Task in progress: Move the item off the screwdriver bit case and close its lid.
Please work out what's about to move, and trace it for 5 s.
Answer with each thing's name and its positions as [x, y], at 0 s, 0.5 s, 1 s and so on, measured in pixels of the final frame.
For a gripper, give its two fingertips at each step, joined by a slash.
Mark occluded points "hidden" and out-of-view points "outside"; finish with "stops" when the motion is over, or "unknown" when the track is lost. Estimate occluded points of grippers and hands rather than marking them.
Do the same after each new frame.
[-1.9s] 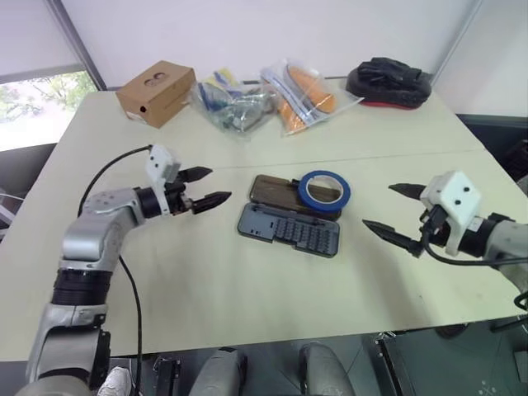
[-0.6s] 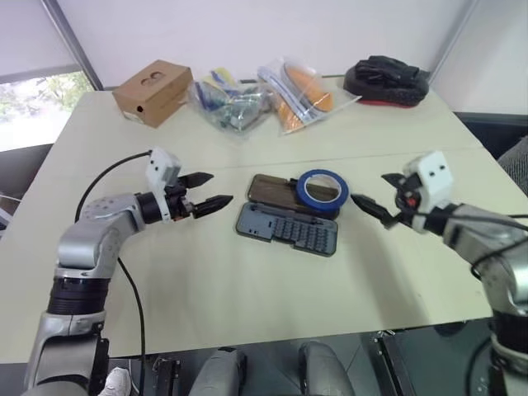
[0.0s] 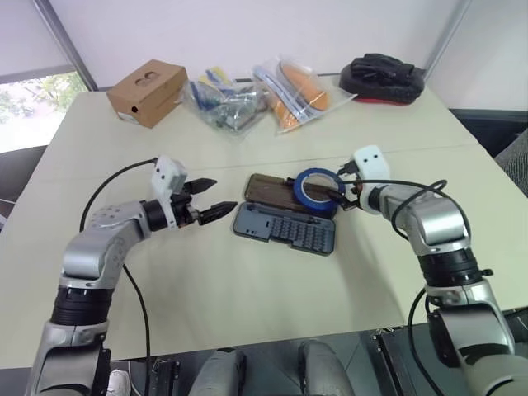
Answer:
blue tape roll: [319, 189] [325, 196] [369, 172] [434, 189] [470, 200] [466, 202] [470, 206] stops
left gripper: [217, 181]/[238, 203] [213, 179]/[234, 200] [214, 178]/[235, 200] [217, 179]/[239, 200] [219, 180]/[241, 202] [220, 183]/[241, 205] [222, 181]/[243, 203] [224, 182]/[244, 204] [236, 193]/[249, 208] [250, 206]/[255, 213] [259, 211]/[259, 214]
right gripper: [325, 191]/[344, 179] [332, 191]/[338, 188] [377, 171]/[383, 168] [436, 187]/[442, 184] [464, 190]/[477, 186] [438, 155]/[474, 149] [366, 165]/[405, 156] [340, 178]/[376, 165] [336, 179]/[370, 166] [335, 177]/[365, 165] [333, 180]/[359, 169]

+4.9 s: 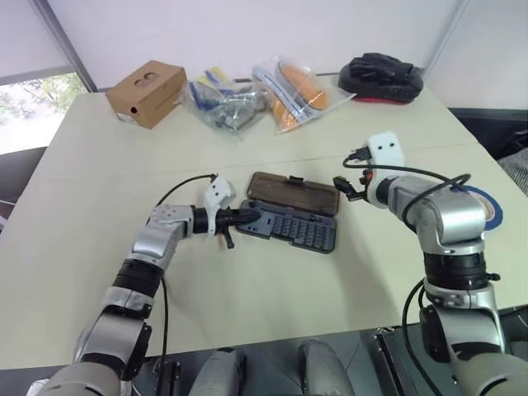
blue tape roll: [473, 208] [473, 208] [473, 208] [473, 208] [469, 206] [463, 203] [464, 204] [465, 204] [466, 204] stops
screwdriver bit case with hinged lid: [290, 213] [294, 221] [299, 229] [302, 236] [298, 242] stops
left gripper: [261, 214]/[261, 216] [251, 201]/[251, 203] [241, 188]/[242, 190] [236, 180]/[237, 183] [238, 181]/[239, 183] [240, 181]/[241, 184] [245, 186]/[246, 189] [261, 242]/[261, 245] [254, 267]/[254, 269] [250, 272]/[250, 274] [252, 271]/[252, 273]
right gripper: [333, 178]/[361, 167] [330, 189]/[349, 181] [326, 199]/[337, 195] [325, 208]/[330, 205] [322, 212]/[327, 209] [316, 212]/[321, 209] [312, 210]/[319, 206] [315, 188]/[319, 186] [298, 191]/[301, 189] [294, 202]/[295, 200] [296, 209]/[296, 206]

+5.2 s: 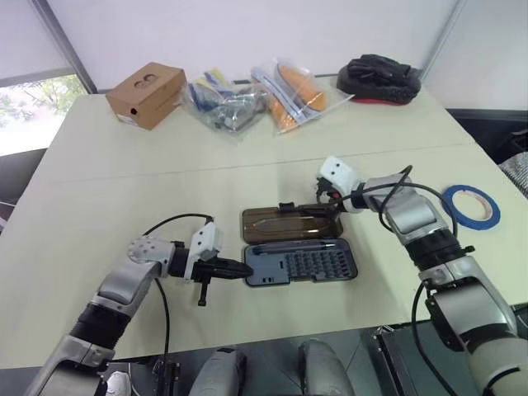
blue tape roll: [471, 208] [471, 208] [470, 209] [466, 209] [463, 210] [466, 210] [468, 209] [468, 208] [464, 205] stops
screwdriver bit case with hinged lid: [298, 244] [298, 244] [297, 243] [293, 241] [286, 236] [282, 231] [282, 227] [280, 229] [276, 228] stops
left gripper: [253, 271]/[253, 273] [255, 267]/[255, 270] [257, 262]/[257, 264] [257, 259]/[257, 261] [255, 254]/[255, 257] [249, 232]/[249, 234] [234, 188]/[234, 190] [245, 193]/[246, 196] [250, 220]/[250, 223] [250, 243]/[250, 245] [250, 245]/[250, 247]
right gripper: [295, 210]/[296, 207] [296, 209]/[297, 207] [298, 210]/[299, 208] [297, 210]/[298, 208] [299, 206]/[300, 203] [304, 201]/[304, 198] [301, 194]/[301, 189] [300, 196]/[298, 185] [313, 196]/[308, 178] [299, 201]/[299, 198] [293, 202]/[293, 200]

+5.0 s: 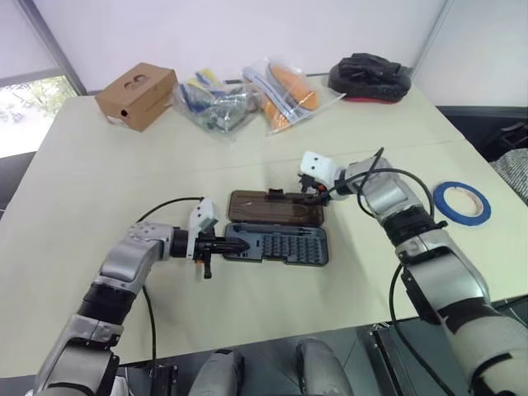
screwdriver bit case with hinged lid: [276, 228] [276, 228] [274, 228] [266, 224] [266, 227] [265, 229] [264, 231] stops
left gripper: [250, 245]/[250, 247] [251, 247]/[251, 249] [249, 243]/[249, 245] [248, 238]/[248, 241] [238, 162]/[239, 164] [231, 168]/[232, 171] [229, 189]/[230, 191] [237, 217]/[237, 219] [236, 239]/[236, 242] stops
right gripper: [293, 202]/[293, 200] [292, 200]/[292, 197] [289, 198]/[289, 195] [290, 199]/[290, 196] [290, 195]/[290, 191] [285, 197]/[285, 190] [280, 198]/[280, 189] [289, 202]/[287, 188] [282, 203]/[282, 200] [276, 207]/[276, 204] [271, 210]/[271, 207]

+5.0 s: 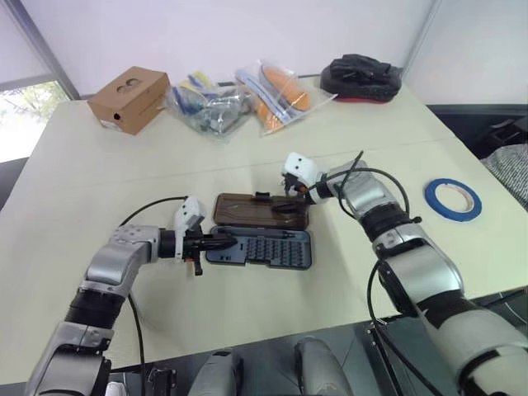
blue tape roll: [454, 200] [450, 200] [450, 200] [450, 200] [451, 200] [451, 200] [452, 200] [456, 201] [461, 203] [462, 204] [465, 206]
screwdriver bit case with hinged lid: [260, 231] [254, 230] [251, 235] [242, 249] [242, 236] [241, 234] [241, 235] [244, 237] [249, 245] [253, 258] [255, 263]
left gripper: [238, 240]/[238, 243] [236, 240]/[236, 243] [231, 222]/[231, 224] [223, 198]/[223, 200] [200, 183]/[201, 186] [196, 187]/[197, 189] [214, 209]/[214, 212] [221, 211]/[221, 214] [233, 213]/[233, 216] [235, 236]/[234, 239] [239, 263]/[237, 265]
right gripper: [271, 210]/[271, 207] [275, 201]/[275, 198] [272, 204]/[272, 201] [261, 212]/[261, 209] [258, 200]/[258, 196] [258, 197]/[257, 192] [262, 202]/[260, 185] [283, 211]/[285, 170] [332, 206]/[349, 167] [339, 209]/[359, 172] [336, 223]/[356, 187]

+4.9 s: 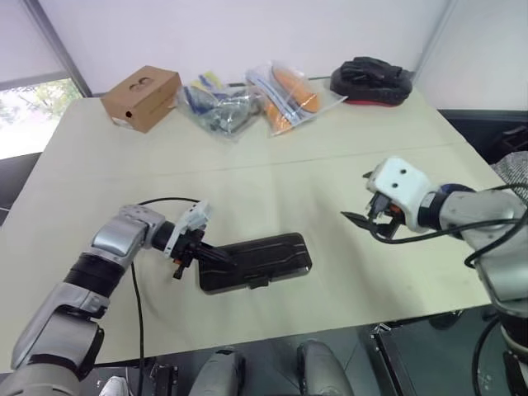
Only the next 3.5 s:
left gripper: [236, 263]/[234, 266] [250, 262]/[248, 264] [256, 242]/[255, 245] [263, 236]/[262, 238] [265, 241]/[263, 243] [261, 240]/[260, 242] [263, 238]/[262, 240] [252, 211]/[252, 213]
right gripper: [341, 212]/[362, 176] [317, 265]/[333, 232] [296, 277]/[302, 263] [275, 289]/[276, 286] [265, 292]/[266, 289] [260, 288]/[261, 285] [274, 282]/[274, 279] [319, 273]/[320, 271]

